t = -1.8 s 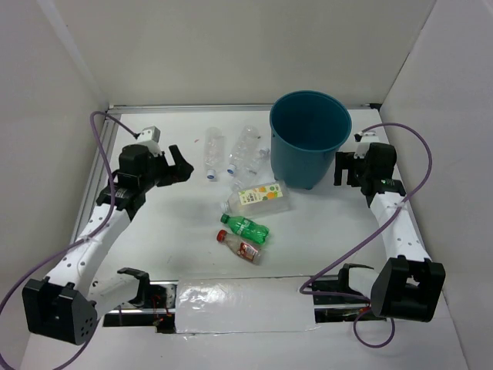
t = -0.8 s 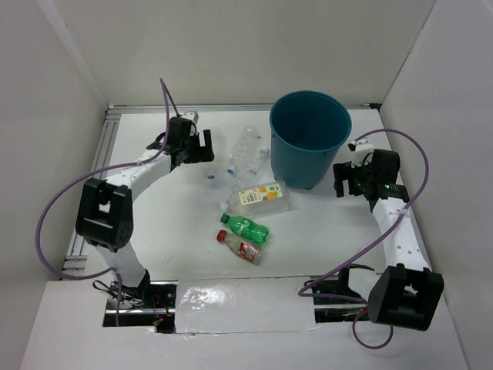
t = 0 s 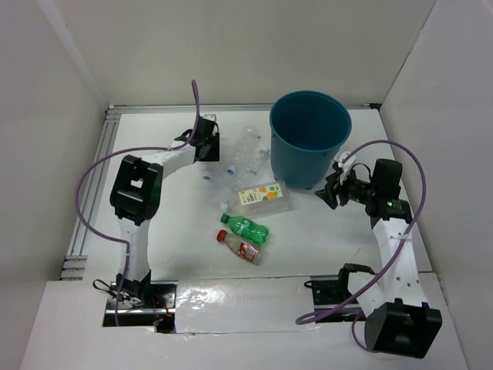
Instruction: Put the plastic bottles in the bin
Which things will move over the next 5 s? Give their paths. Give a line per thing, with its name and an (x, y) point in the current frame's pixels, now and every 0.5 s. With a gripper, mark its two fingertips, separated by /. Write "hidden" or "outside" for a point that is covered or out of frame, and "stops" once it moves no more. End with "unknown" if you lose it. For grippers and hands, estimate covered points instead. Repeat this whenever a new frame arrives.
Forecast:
clear bottle with blue cap: (210, 153) (259, 76) (303, 128) (312, 144) (310, 143) (310, 143) (310, 143) (310, 143) hidden (310, 143) (310, 143)
large juice bottle with fruit label: (257, 199) (257, 199) (257, 199) (257, 199) (254, 199) (252, 203) (241, 192) (250, 130) (284, 115) (301, 130) (302, 133)
green soda bottle: (246, 229) (246, 229) (246, 229) (246, 229) (246, 229) (245, 233) (244, 237) (244, 238) (244, 238) (245, 238) (258, 219)
small bottle with red cap and label: (240, 247) (240, 247) (240, 247) (240, 247) (240, 247) (239, 253) (238, 257) (238, 257) (238, 258) (241, 260) (244, 234)
robot's left gripper: (205, 157)/(217, 157) (255, 81)/(268, 84) (288, 107)/(310, 113) (250, 104)/(276, 110) (190, 187)/(214, 189) (187, 212)/(207, 208) (187, 231)/(206, 221) (198, 246)/(213, 229) (216, 257)/(232, 239) (225, 268)/(243, 251) (233, 262)/(242, 256)
robot's right gripper: (315, 192)/(325, 178) (302, 205)/(305, 190) (286, 212)/(288, 189) (271, 212)/(267, 187) (264, 204)/(255, 180) (263, 209)/(251, 190) (249, 206)/(242, 182) (243, 151)/(251, 124) (292, 110)/(311, 87) (300, 131)/(317, 108) (299, 167)/(300, 163)

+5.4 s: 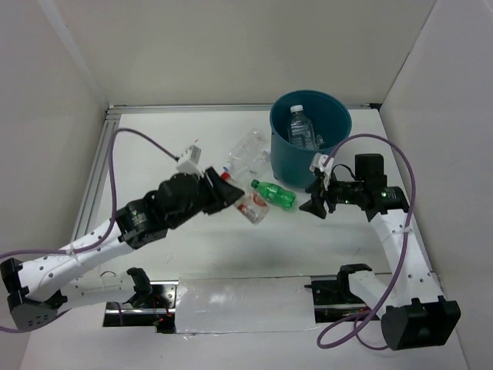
clear bottle with blue cap: (244, 150) (244, 150) (244, 150) (244, 150) (244, 150) (244, 150) (244, 150) (244, 150) (244, 150) hidden (236, 143)
green soda bottle: (274, 194) (273, 196) (272, 197) hidden (271, 197) (269, 198) (267, 205) (270, 176) (290, 133) (313, 131) (312, 133)
small bottle with red cap and label: (246, 199) (277, 138) (289, 124) (287, 133) stops
robot's left gripper: (234, 195)/(243, 191) (271, 95)/(280, 90) (272, 104)/(295, 98) (200, 153)/(225, 151) (192, 179)/(217, 179) (195, 184)/(219, 184) (199, 193)/(223, 193) (198, 192)/(222, 195) (221, 165)/(240, 171) (240, 166)/(258, 175) (236, 174)/(249, 181)
robot's right gripper: (299, 206)/(304, 191) (305, 222)/(313, 201) (290, 222)/(296, 201) (270, 214)/(280, 196) (252, 201)/(260, 181) (266, 201)/(275, 183) (263, 218)/(266, 202) (261, 190)/(264, 171) (289, 119)/(301, 102) (305, 133)/(324, 116) (311, 146)/(328, 131)

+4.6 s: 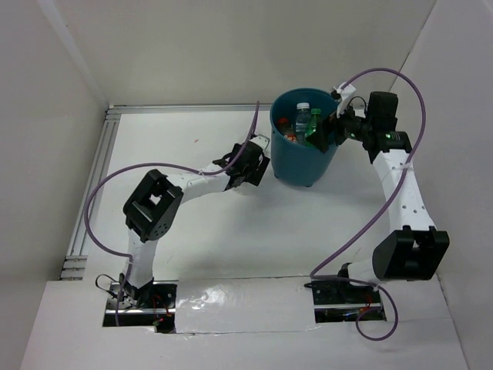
clear bottle with blue cap: hidden (236, 143) hidden (248, 153) (247, 152) (247, 151) (246, 151) (244, 148) (237, 122) (294, 94) (302, 106)
clear bottle with white cap: (250, 173) (249, 170) (248, 144) (274, 89) (298, 106) (322, 122) stops
green soda bottle: (313, 130) (311, 135) (308, 140) (301, 134) stops
robot's left gripper: (238, 166)/(256, 175) (237, 174)/(250, 181) (233, 154)/(249, 160) (269, 103)/(287, 109) (297, 114)/(316, 122) (282, 110)/(307, 119) (227, 135)/(248, 139) (234, 159)/(247, 162) (227, 131)/(240, 133) (280, 116)/(293, 118) (290, 121)/(303, 123)
robot's right gripper: (307, 138)/(325, 121) (311, 147)/(328, 131) (317, 154)/(334, 138) (318, 142)/(335, 126) (326, 135)/(347, 115) (334, 134)/(358, 118) (342, 135)/(360, 127) (342, 142)/(361, 134) (337, 158)/(349, 152) (337, 160)/(349, 154) (335, 166)/(351, 157)

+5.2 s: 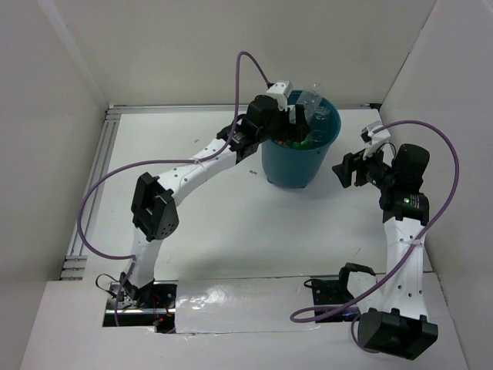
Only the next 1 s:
robot's left gripper: (286, 125)/(308, 129) (287, 115)/(311, 119) (245, 116)/(271, 121)
robot's right gripper: (334, 166)/(352, 157) (332, 167)/(354, 156) (336, 164)/(363, 156)

